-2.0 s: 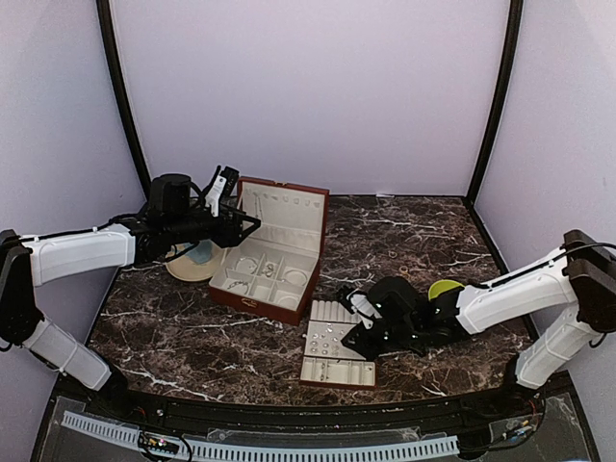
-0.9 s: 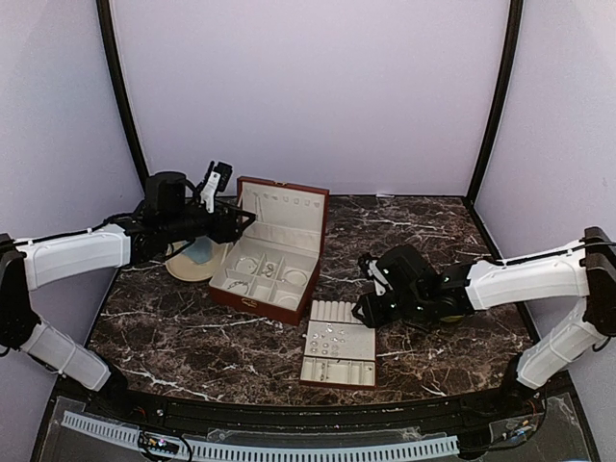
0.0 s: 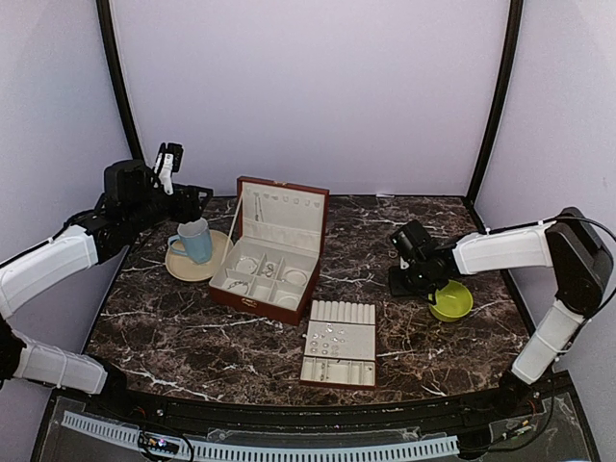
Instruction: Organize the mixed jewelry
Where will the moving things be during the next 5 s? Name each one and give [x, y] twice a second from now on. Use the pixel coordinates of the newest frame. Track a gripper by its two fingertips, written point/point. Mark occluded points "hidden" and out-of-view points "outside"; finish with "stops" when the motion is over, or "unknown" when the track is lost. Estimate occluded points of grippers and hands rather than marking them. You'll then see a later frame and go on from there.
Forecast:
small stud earring: [389, 295] [389, 295] [389, 295] [388, 294] [387, 291] [381, 285] [366, 279] [353, 283] stops
robot's left gripper: [189, 189]/[212, 192] [189, 190]/[211, 194] [189, 191]/[211, 194] [189, 191]/[211, 194] [190, 191]/[212, 194] [228, 205]/[246, 214] [318, 277]/[330, 292] [341, 277]/[349, 289] [345, 285]/[349, 292] [347, 288]/[350, 293] [349, 289]/[350, 290]
robot's right gripper: [393, 287]/[404, 287] [394, 289]/[401, 289] [392, 289]/[399, 289] [394, 287]/[398, 287] [394, 285]/[396, 285] [384, 278]/[385, 278] [365, 277]/[366, 277] [354, 284]/[355, 284] stops

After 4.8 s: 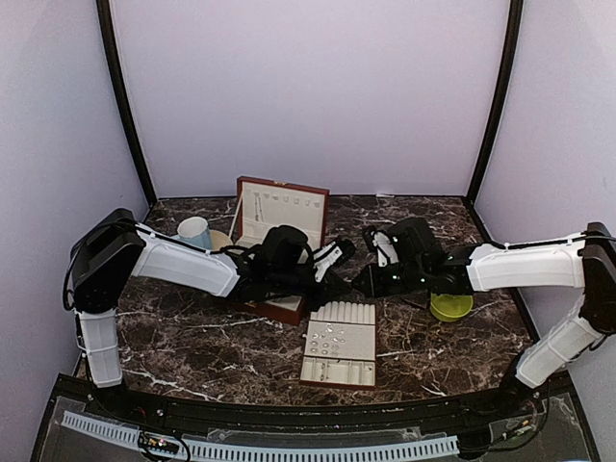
small stud earring: [350, 285] [350, 283] [343, 270] [336, 253] [339, 245] stops
robot's left gripper: [348, 288]/[350, 291] [349, 289]/[350, 290] [343, 280]/[344, 280] [333, 258]/[333, 259] [336, 251]/[337, 252] stops
robot's right gripper: [353, 284]/[354, 284] [352, 284]/[356, 283] [355, 254]/[375, 255] [356, 247]/[369, 251] [350, 250]/[353, 252] [340, 248]/[341, 250] stops

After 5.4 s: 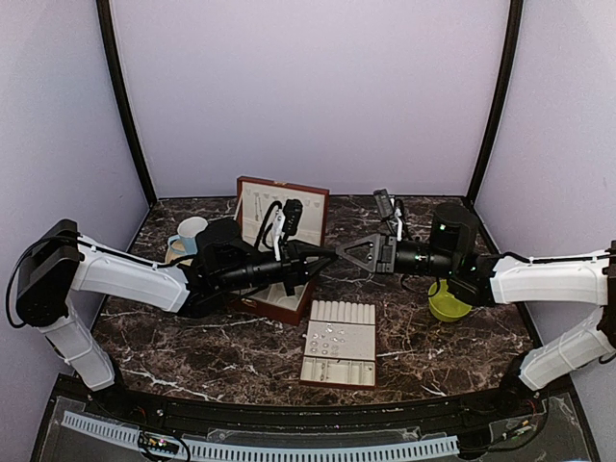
small stud earring: [338, 249] [338, 249] [338, 249] [340, 261] [343, 288] [342, 332] [343, 345] stops
robot's left gripper: [336, 254]/[336, 255] [335, 253]/[336, 254] [335, 252]/[335, 253] [314, 254]/[323, 268] [246, 207]/[259, 214] [209, 195]/[225, 201] [207, 200]/[223, 208] stops
robot's right gripper: [336, 251]/[338, 252] [337, 250]/[338, 250] [337, 249]/[338, 250] [339, 256]/[340, 256] [344, 298]/[345, 297] [342, 344]/[343, 343] stops

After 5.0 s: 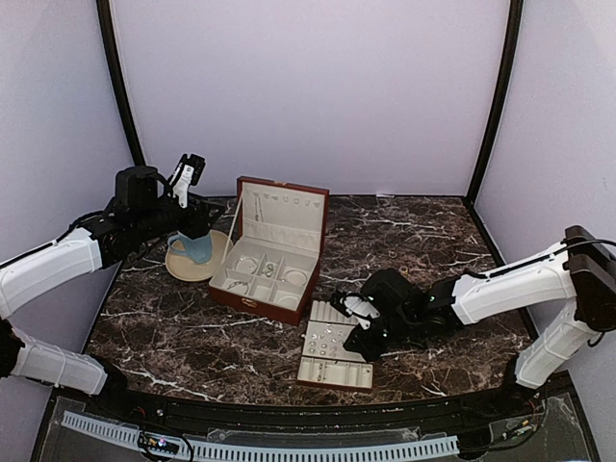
robot's left gripper: [206, 200]/[223, 208] [206, 200]/[223, 208] [206, 201]/[223, 209] [206, 201]/[223, 209] [206, 201]/[223, 209] [205, 201]/[223, 210] [205, 202]/[223, 210] [205, 202]/[223, 210] [205, 202]/[222, 210] [195, 199]/[220, 209] [169, 198]/[202, 200]
robot's right gripper: [346, 347]/[347, 346] [346, 349]/[347, 347] [344, 354]/[345, 352] [339, 358]/[346, 348] [336, 343]/[348, 330] [338, 344]/[343, 339] [340, 349]/[342, 348] [339, 348]/[340, 348] [343, 346]/[344, 345] [347, 314]/[362, 307] [380, 276]/[406, 274]

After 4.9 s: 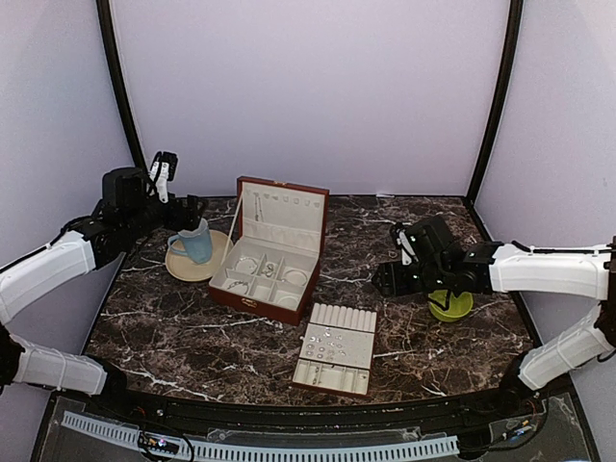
gold ring: [392, 253] [392, 253] [392, 253] hidden hidden hidden hidden hidden hidden [351, 234] [343, 238]
robot's left gripper: [173, 197]/[206, 201] [148, 196]/[181, 193] [144, 192]/[177, 190] [142, 190]/[176, 188] [143, 190]/[176, 188] [143, 190]/[176, 188] [149, 191]/[177, 190] [237, 224]/[261, 224] [310, 246]/[327, 245] [329, 249]/[341, 248] [331, 251]/[340, 250]
robot's right gripper: [374, 279]/[400, 276] [403, 258]/[425, 259] [397, 251]/[409, 250] [395, 253]/[402, 252] [396, 252]/[400, 252] [396, 250]/[399, 250] [394, 250]/[395, 250] [392, 245]/[393, 245] [367, 235]/[368, 235] [352, 235]/[352, 234] [345, 239]/[346, 238]

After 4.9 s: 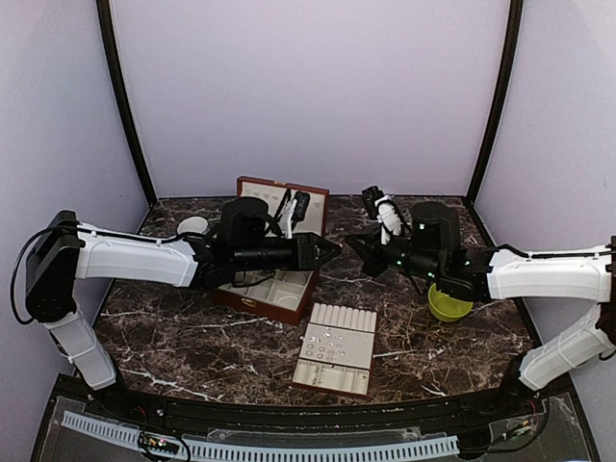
gold ring: [344, 238] [340, 240] [339, 241] [334, 239] [327, 235] [328, 237] [328, 238] [327, 236] [333, 240] [357, 277] [364, 302]
robot's left gripper: [331, 251]/[340, 250] [334, 249]/[339, 248] [338, 248]/[339, 248] [330, 252]/[330, 252] [321, 238]/[322, 238] [323, 241]/[323, 241] [323, 242]/[323, 242] [323, 241]/[323, 241] [304, 235]/[308, 242] [211, 192]/[230, 196] [176, 192]/[198, 194]
robot's right gripper: [346, 238]/[347, 238] [343, 240]/[343, 240] [342, 242]/[345, 240] [343, 228]/[362, 218] [339, 244]/[343, 239] [332, 244]/[333, 241] [331, 240]/[331, 238] [331, 238]/[331, 238] [337, 237]/[337, 237] [361, 277]/[362, 277] [365, 300]/[367, 300]

